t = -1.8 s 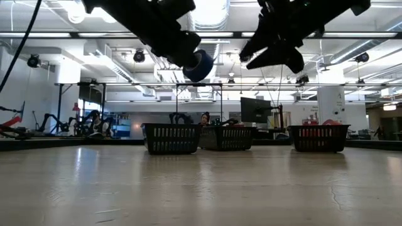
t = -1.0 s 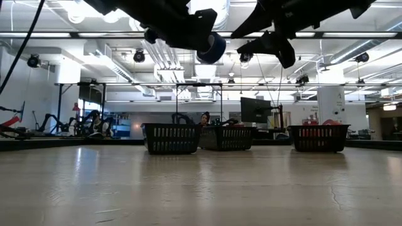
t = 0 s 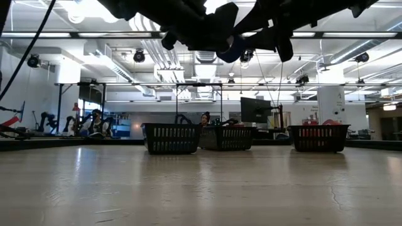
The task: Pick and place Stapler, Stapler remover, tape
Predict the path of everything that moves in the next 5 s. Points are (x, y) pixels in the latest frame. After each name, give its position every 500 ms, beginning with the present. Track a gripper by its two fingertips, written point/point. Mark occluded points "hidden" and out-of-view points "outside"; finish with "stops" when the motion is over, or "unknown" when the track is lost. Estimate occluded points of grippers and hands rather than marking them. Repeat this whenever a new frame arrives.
blue tape roll: (230, 47) (233, 50) (236, 53) (239, 56) (271, 82) (303, 107) (307, 116) (308, 127) (307, 133) stops
robot's left gripper: (222, 48)/(225, 48) (226, 47)/(229, 47) (225, 48)/(231, 47) (223, 54)/(231, 54) (219, 64)/(226, 65) (217, 75)/(224, 77) (216, 77)/(223, 79) (216, 77)/(223, 79) (216, 77)/(223, 79) (210, 76)/(216, 78) (176, 60)/(176, 60)
robot's right gripper: (230, 37)/(236, 47) (231, 39)/(236, 49) (232, 42)/(235, 47) (235, 50)/(239, 56) (267, 80)/(272, 84) (296, 102)/(303, 104) (301, 112)/(308, 114) (302, 118)/(311, 120) (298, 114)/(308, 116) (285, 95)/(292, 98) (280, 75)/(282, 77)

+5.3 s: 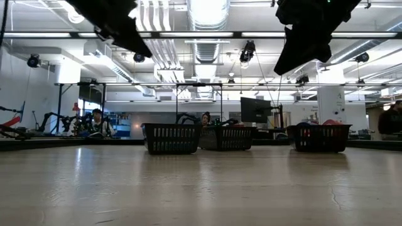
robot's left gripper: (152, 54)/(152, 54) (124, 55)/(124, 55) (113, 53)/(113, 53) (110, 44)/(109, 44) (101, 36)/(101, 35) (93, 40)/(93, 40) (92, 46)/(92, 46) (93, 44)/(92, 44) (94, 50)/(93, 50) (94, 57)/(93, 56) (93, 58)/(93, 57)
robot's right gripper: (276, 73)/(278, 74) (277, 73)/(277, 73) (275, 63)/(275, 63) (280, 55)/(280, 55) (303, 47)/(303, 47) (311, 57)/(311, 57) (309, 67)/(309, 67) (311, 65)/(311, 65) (315, 69)/(315, 69) (316, 65)/(316, 65) (316, 65)/(316, 65)

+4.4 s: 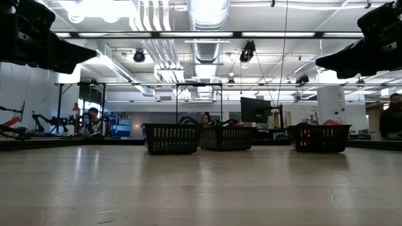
robot's left gripper: (94, 56)/(93, 56) (93, 57)/(93, 57) (92, 57)/(91, 57) (82, 31)/(81, 30) (88, 49)/(88, 49) stops

